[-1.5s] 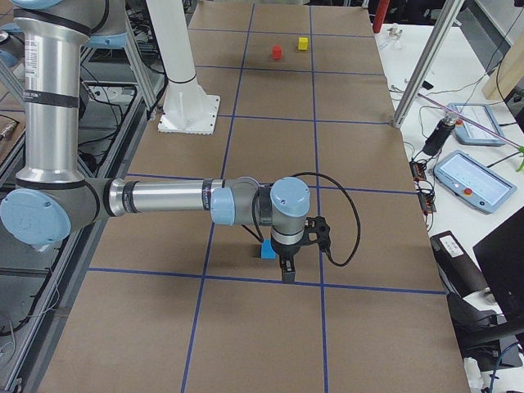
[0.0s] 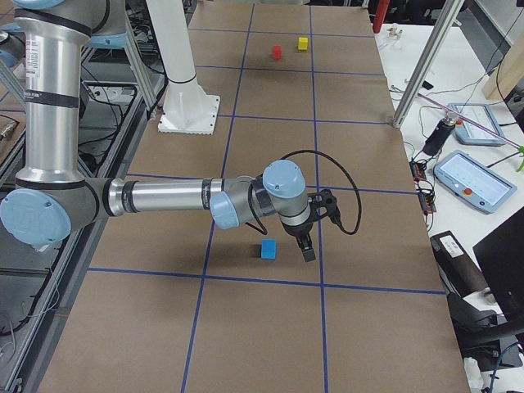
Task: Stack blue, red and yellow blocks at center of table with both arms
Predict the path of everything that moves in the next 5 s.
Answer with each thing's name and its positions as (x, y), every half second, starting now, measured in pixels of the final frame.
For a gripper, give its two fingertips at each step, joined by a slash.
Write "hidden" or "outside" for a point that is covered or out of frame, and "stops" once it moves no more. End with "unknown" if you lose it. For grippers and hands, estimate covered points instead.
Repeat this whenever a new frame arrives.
blue block: (269, 249) (269, 249) (269, 249) (269, 249) (273, 243) (285, 228) (296, 210) (299, 171) (302, 133) (300, 119) (295, 117)
robot's right gripper: (302, 230)/(311, 256) (284, 227)/(288, 253) (273, 233)/(274, 257) (269, 235)/(271, 257) (270, 239)/(272, 259) (277, 237)/(280, 249) (301, 208)/(304, 219) (314, 166)/(317, 176) (309, 130)/(310, 138) (301, 115)/(300, 122) (294, 114)/(293, 121)

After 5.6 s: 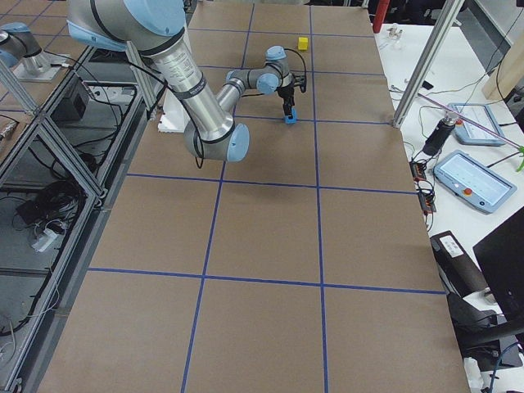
red block: hidden (277, 52) (277, 52) (277, 52) (277, 52) (277, 52) (277, 50) (281, 51) (292, 63) (299, 76) (298, 92)
robot's left gripper: outside outside (312, 3)/(309, 9) (301, 28)/(301, 34) (289, 45)/(288, 52) (281, 51)/(279, 59) (279, 55)/(278, 59) (281, 51)/(280, 56) (294, 58)/(293, 63) (299, 79)/(299, 86) (297, 100)/(298, 107)
robot's right gripper: (292, 107)/(291, 119) (310, 103)/(309, 116) (333, 118)/(337, 134) (344, 157)/(354, 176) (333, 192)/(346, 214) (331, 196)/(345, 218) (332, 195)/(346, 217) (328, 203)/(340, 226) (310, 231)/(320, 256) (295, 250)/(303, 277) (294, 252)/(301, 279)

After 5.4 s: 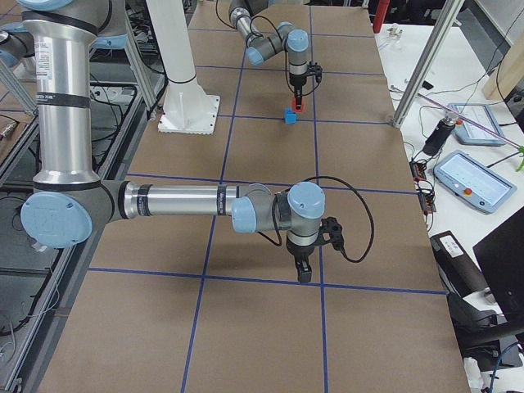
robot's left gripper: (299, 105)/(299, 112) (296, 104)/(296, 111) (292, 106)/(292, 113) (291, 107)/(291, 114) (291, 107)/(291, 114) (291, 107)/(291, 114) (291, 107)/(291, 114) (291, 105)/(291, 114) (290, 97)/(290, 108) (295, 63)/(292, 74) (308, 31)/(303, 42)

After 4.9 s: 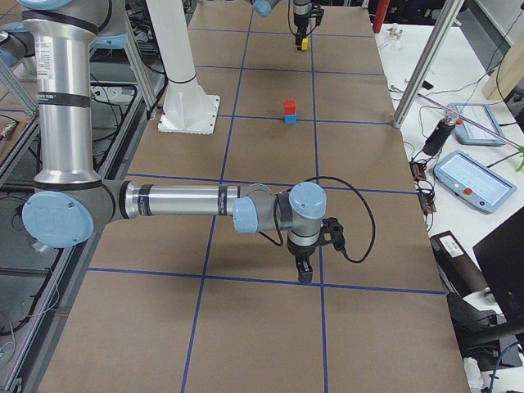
yellow block: (303, 43) (303, 43) (303, 43) (303, 43) (303, 43) (303, 43) (308, 44) (313, 45) (314, 55) (309, 72) (305, 90)
robot's left gripper: (306, 39)/(301, 49) (307, 29)/(302, 38) (305, 36)/(301, 45) (305, 38)/(303, 47) (305, 39)/(303, 48) (303, 45)/(301, 53) (302, 48)/(300, 56) (308, 52)/(307, 57) (316, 52)/(315, 57) (309, 70)/(309, 75) (301, 91)/(303, 97)

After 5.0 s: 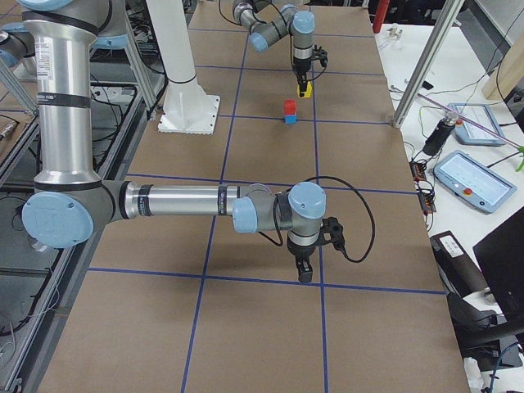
yellow block: (305, 90) (299, 94) (295, 98) (292, 98) stops
robot's left gripper: (301, 91)/(303, 97) (294, 99)/(295, 105) (291, 99)/(292, 106) (287, 100)/(287, 106) (286, 100)/(286, 107) (286, 101)/(286, 107) (286, 99)/(286, 108) (286, 98)/(286, 107) (291, 74)/(290, 86) (302, 33)/(298, 44) outside/(306, 2)

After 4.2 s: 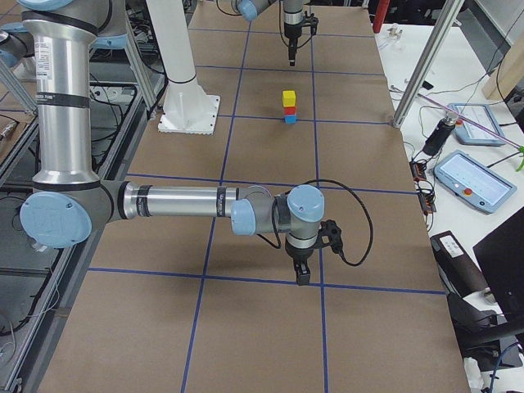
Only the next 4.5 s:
robot's left gripper: (294, 61)/(292, 72) (307, 19)/(302, 29) outside outside outside stops

